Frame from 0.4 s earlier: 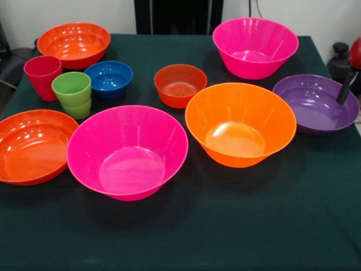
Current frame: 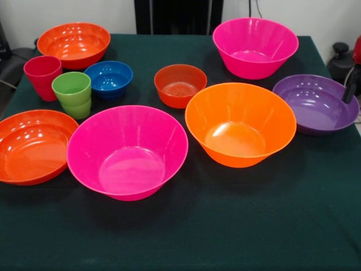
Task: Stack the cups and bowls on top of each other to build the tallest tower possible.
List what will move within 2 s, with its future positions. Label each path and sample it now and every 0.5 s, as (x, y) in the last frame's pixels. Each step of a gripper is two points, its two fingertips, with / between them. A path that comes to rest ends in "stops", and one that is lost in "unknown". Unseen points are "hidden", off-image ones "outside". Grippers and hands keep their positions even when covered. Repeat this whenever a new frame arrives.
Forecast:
red and black robot gripper: (345, 101)/(347, 103) (346, 95)/(350, 97) outside (357, 113)/(360, 115) (349, 116)/(352, 118)

